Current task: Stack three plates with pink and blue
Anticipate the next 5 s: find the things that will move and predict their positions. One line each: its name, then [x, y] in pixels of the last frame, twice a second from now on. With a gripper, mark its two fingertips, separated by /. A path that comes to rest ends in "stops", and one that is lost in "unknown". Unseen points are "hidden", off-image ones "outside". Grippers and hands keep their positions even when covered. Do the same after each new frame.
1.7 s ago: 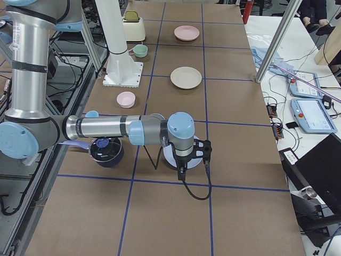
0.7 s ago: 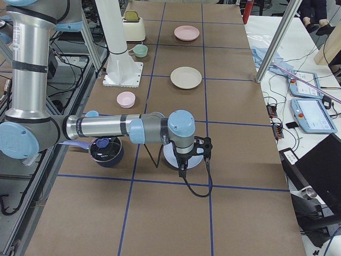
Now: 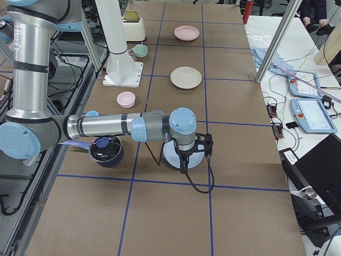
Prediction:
pink plate: [186, 33] [186, 33] [186, 33] [186, 33] [186, 33] [186, 33] [189, 31] [193, 29] [197, 27] [196, 33] [195, 40]
robot's left gripper: [196, 3]/[194, 5] [192, 10]/[192, 13] [189, 20]/[189, 23] [187, 26]/[187, 29] [187, 28]/[186, 29] [186, 28]/[186, 29] [187, 25]/[187, 25] [191, 24]/[191, 24] [194, 21]/[194, 21] [192, 29]/[192, 29] [191, 33]/[191, 33]
robot's right gripper: [186, 151]/[185, 170] [186, 152]/[185, 170] [187, 151]/[186, 170] [188, 150]/[186, 168] [189, 148]/[187, 166] [189, 148]/[187, 166] [188, 146]/[186, 164] [188, 148]/[189, 165] [189, 154]/[189, 170] [185, 160]/[185, 175] [182, 161]/[183, 175]

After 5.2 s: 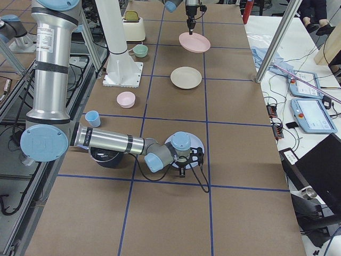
pink plate: [194, 42] [192, 52] [190, 62] [188, 70] [186, 76] stops
light blue plate: [184, 150] [184, 147] [183, 143] [186, 132] [189, 122] [191, 112] [192, 97] [193, 84] [190, 79] [187, 75] [186, 76]
robot's left gripper: [190, 35]/[191, 36] [191, 43]/[191, 43] [186, 54]/[186, 54] [184, 62]/[184, 62] [183, 65]/[184, 66] [183, 56]/[186, 59] [188, 41]/[189, 45] [193, 28]/[193, 32] [197, 21]/[197, 26] stops
robot's right gripper: [182, 163]/[183, 175] [182, 168]/[182, 170] [185, 158]/[185, 159] [188, 146]/[188, 147] [189, 140]/[189, 141] [195, 129]/[195, 130] [196, 111]/[196, 112] [194, 94]/[194, 95] [187, 83]/[187, 84] [184, 82]/[184, 82] [188, 80]/[186, 86]

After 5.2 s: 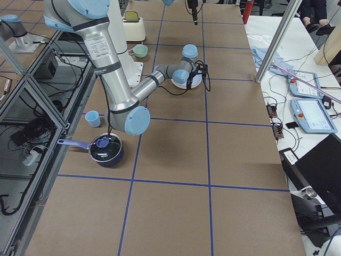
robot's left gripper: [197, 21]/[196, 25] [201, 10]/[200, 16] outside/[201, 2] outside/[198, 0] outside/[196, 4] outside/[194, 0] stops
robot's right gripper: [191, 79]/[190, 89] [200, 91]/[200, 104] [199, 126]/[203, 141] [194, 146]/[197, 163] [189, 153]/[190, 170] [188, 154]/[188, 172] [186, 155]/[186, 173] [185, 157]/[184, 175] [183, 153]/[180, 171] [179, 156]/[175, 174] [177, 158]/[174, 177]

